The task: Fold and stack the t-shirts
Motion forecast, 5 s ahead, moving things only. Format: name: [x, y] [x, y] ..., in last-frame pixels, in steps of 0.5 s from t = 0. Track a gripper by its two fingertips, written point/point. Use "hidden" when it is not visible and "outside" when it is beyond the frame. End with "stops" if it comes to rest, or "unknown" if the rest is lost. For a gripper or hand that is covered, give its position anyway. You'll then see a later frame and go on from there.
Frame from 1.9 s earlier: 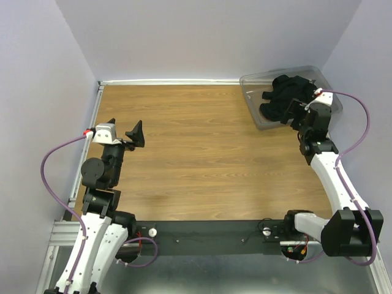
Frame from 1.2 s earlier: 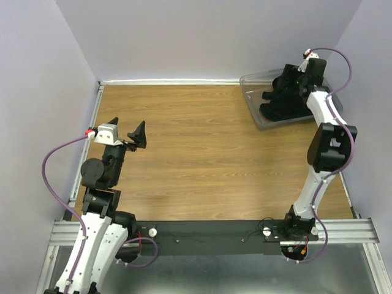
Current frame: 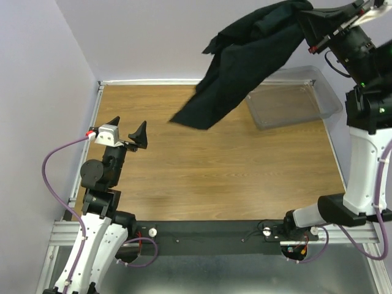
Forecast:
black t-shirt: [240, 64] [245, 157] [246, 159] [246, 161] stops
clear plastic bin: [290, 97] [290, 97] [290, 97] [290, 97] [273, 99] [230, 105] [184, 116] [148, 119] [136, 118] [138, 118] [112, 121]
robot's left gripper: [121, 116]/[145, 120] [120, 116]/[144, 120] [123, 116]/[147, 121] [125, 116]/[149, 122] [127, 116]/[150, 122] [123, 117]/[147, 123] [79, 137]/[105, 136] [78, 135]/[105, 131] [145, 104]/[163, 104] [165, 123]/[171, 123] [145, 123]/[145, 123]
robot's right gripper: [294, 9]/[294, 9] [238, 92]/[241, 89] [244, 105]/[260, 96] [246, 107]/[262, 101] [249, 110]/[249, 110] [233, 111]/[233, 111] [182, 154]/[182, 154] [155, 150]/[158, 130] [220, 137]/[232, 124] [229, 135]/[240, 125] [230, 135]/[241, 126]

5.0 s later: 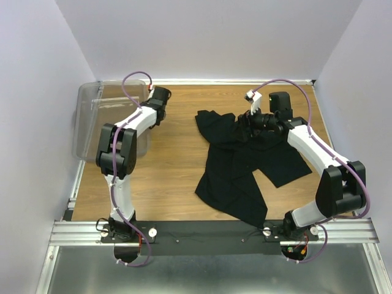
black t-shirt: [247, 162] [247, 162] [247, 162] [249, 156] [252, 148] [254, 146] [253, 146] [251, 147] [248, 148] [240, 141] [227, 125]
clear plastic bin: [112, 121] [113, 113] [114, 105] stops
robot's left gripper: [145, 123]/[145, 123] [144, 109]/[144, 109] [134, 89]/[150, 91] [138, 115]/[158, 119] [158, 123]/[174, 130] [202, 159]/[216, 164] [215, 158]/[215, 158] [187, 160]/[187, 160] [178, 159]/[178, 159] [169, 155]/[169, 155] [136, 131]/[136, 131]
robot's right gripper: [230, 135]/[241, 126] [230, 136]/[240, 127] [233, 139]/[243, 128] [215, 159]/[223, 145] [241, 123]/[241, 123] [239, 130]/[239, 130] [243, 130]/[243, 130] [247, 134]/[248, 134] [242, 139]/[254, 131] [260, 116]/[260, 116] [307, 69]/[307, 69]

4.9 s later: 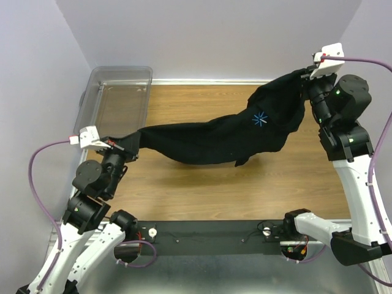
black t-shirt: [228, 125] [224, 124] [223, 135] [222, 144] [222, 144] [224, 115] [229, 97] [232, 142] [230, 167] stops
robot's left gripper: [139, 131]/[139, 131] [134, 126]/[134, 126] [162, 129]/[162, 129] [163, 125]/[163, 125] [163, 125]/[163, 125] [163, 109]/[163, 109] [150, 11]/[150, 11] [171, 152]/[171, 152] [159, 151]/[172, 151] [167, 120]/[179, 120] [165, 115]/[177, 116]
robot's right gripper: [305, 70]/[305, 70] [311, 68]/[311, 68] [257, 98]/[277, 91] [267, 176]/[275, 160] [267, 166]/[274, 154] [271, 106]/[271, 106] [322, 33]/[322, 33] [287, 152]/[287, 152] [269, 155]/[283, 138] [259, 124]/[273, 122] [263, 129]/[266, 129]

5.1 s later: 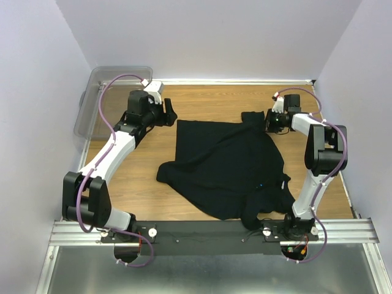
black t-shirt: [229, 169] [218, 176] [218, 176] [218, 176] [208, 179] [208, 179] [213, 176] [227, 170] [236, 168] [236, 168] [232, 169]
robot's right gripper: [259, 131]/[259, 131] [206, 151]/[211, 142] [241, 141]/[252, 131] [228, 164]/[228, 164] [226, 187]/[226, 176] [234, 163]/[238, 152] [241, 168]/[241, 168] [288, 149]/[295, 146] [251, 141]/[260, 131] [242, 132]/[242, 132] [236, 125]/[236, 125]

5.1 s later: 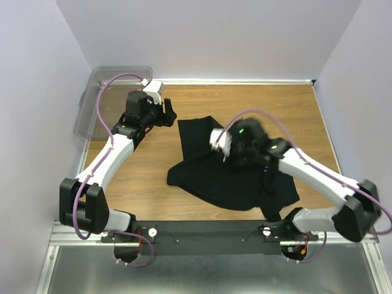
black t-shirt: [232, 169] [233, 169] [233, 169] [233, 166] [233, 164] [233, 164] [233, 162] [232, 162] [227, 162] stops
robot's left gripper: [164, 113]/[176, 115] [162, 112]/[175, 115] [162, 112]/[175, 115] [163, 112]/[175, 115] [184, 116]/[195, 123] [225, 129]/[232, 146] [250, 124]/[256, 138] [246, 113]/[246, 113] [232, 95]/[232, 95] [237, 100]/[237, 100] [239, 105]/[239, 105]
robot's right gripper: [222, 161]/[223, 154] [243, 145]/[249, 134] [236, 153]/[240, 149] [245, 109]/[245, 109] [251, 99]/[251, 99] [254, 90]/[254, 90] [264, 84]/[264, 84] [269, 87]/[269, 87] [274, 95]/[274, 95] [254, 146]/[261, 127] [249, 146]/[254, 127]

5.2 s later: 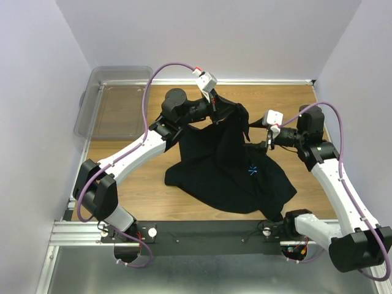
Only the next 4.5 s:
black t-shirt: [226, 164] [226, 164] [230, 166] [232, 169] [233, 170] [233, 170] [233, 170] [243, 148] [256, 128] [243, 168]
robot's left gripper: [239, 105]/[239, 105] [239, 106]/[239, 106] [221, 98]/[232, 106] [184, 117]/[195, 118] [171, 114]/[182, 119] [166, 130]/[175, 134] [173, 131]/[179, 132] [179, 128]/[179, 128] [154, 64]/[154, 64] [97, 104]/[97, 104]
robot's right gripper: [243, 144]/[247, 126] [243, 134]/[246, 125] [273, 109]/[273, 109] [298, 125]/[298, 125] [294, 125]/[294, 125] [292, 124]/[292, 124] [291, 124]/[291, 124] [290, 123]/[290, 123] outside outside

